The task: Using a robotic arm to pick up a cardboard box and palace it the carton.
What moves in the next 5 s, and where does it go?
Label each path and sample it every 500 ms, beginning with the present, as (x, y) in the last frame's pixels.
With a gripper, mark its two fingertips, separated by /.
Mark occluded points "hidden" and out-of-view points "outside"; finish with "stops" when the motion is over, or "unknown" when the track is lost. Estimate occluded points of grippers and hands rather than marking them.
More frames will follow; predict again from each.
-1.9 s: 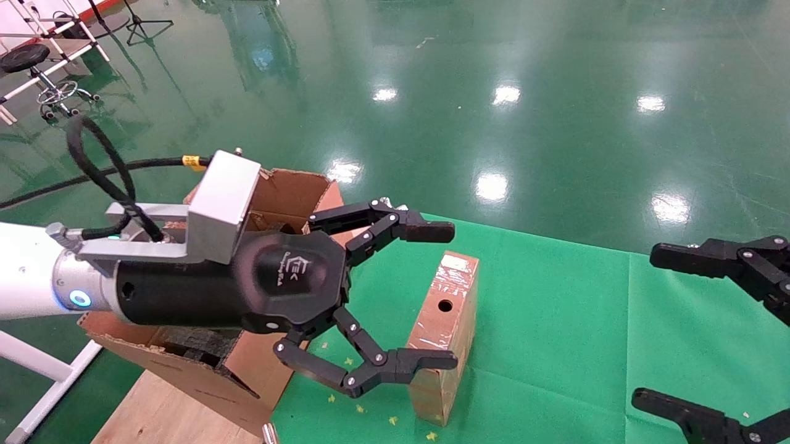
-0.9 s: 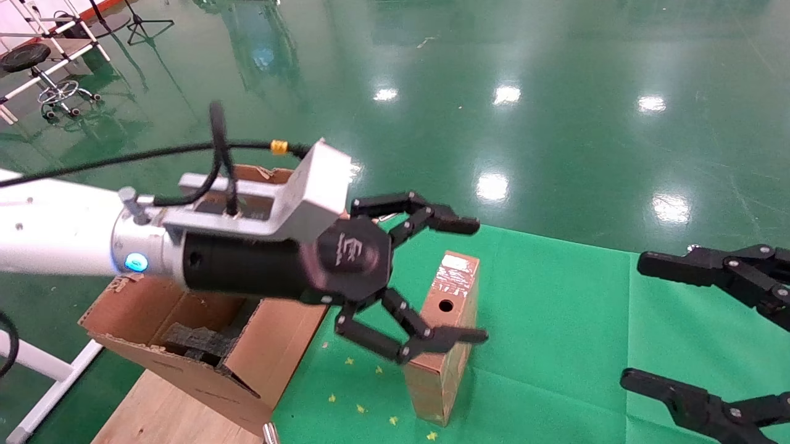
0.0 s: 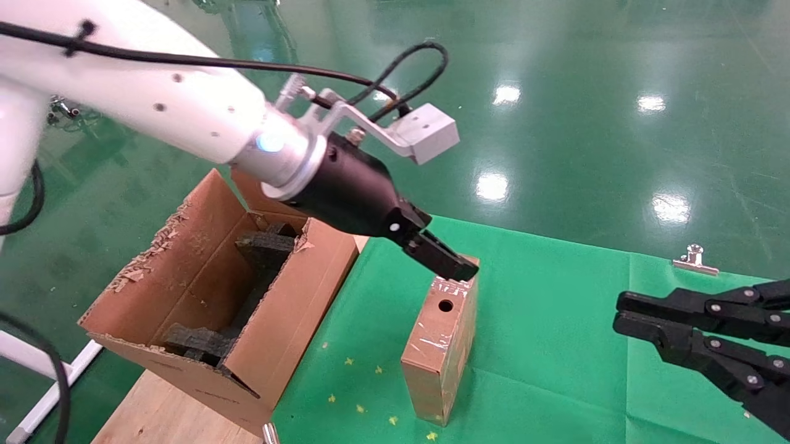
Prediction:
small taped cardboard box: (441, 337) (441, 337) (441, 337) (441, 337) (439, 338) (393, 268) (300, 195) (207, 178) (194, 214) (185, 247) (190, 267)
robot's left gripper: (480, 276)/(447, 229) (475, 314)/(440, 269) (475, 336)/(442, 290) (478, 336)/(445, 289) (476, 334)/(447, 293) (442, 286)/(427, 262) (308, 140)/(300, 130) (207, 154)/(199, 147) (188, 184)/(180, 178) (187, 214)/(179, 208) (190, 249)/(183, 244)
robot's right gripper: (734, 367)/(737, 339) (734, 356)/(735, 349) (734, 356)/(735, 349) (734, 357)/(735, 347) (736, 375)/(740, 332) (753, 414)/(760, 309) (772, 439)/(778, 298) stops

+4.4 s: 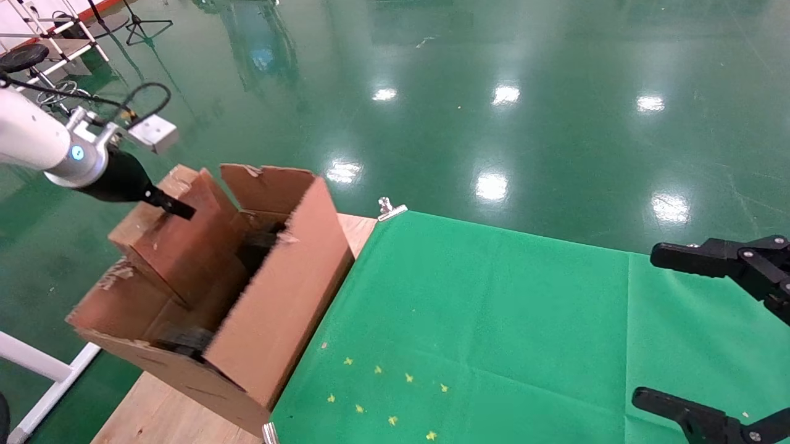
small taped cardboard box: (184, 243) (189, 263) (194, 284) (197, 296) (206, 298) (238, 311) stops
robot's left gripper: (186, 205)/(177, 200) (190, 243)/(182, 238) (201, 272)/(193, 267) (207, 280)/(200, 277) (206, 272)/(194, 266) (250, 225)/(228, 212) (288, 201)/(262, 180) (340, 211)/(317, 184) (391, 228)/(373, 190) (429, 262)/(417, 203) (449, 334)/(447, 235)

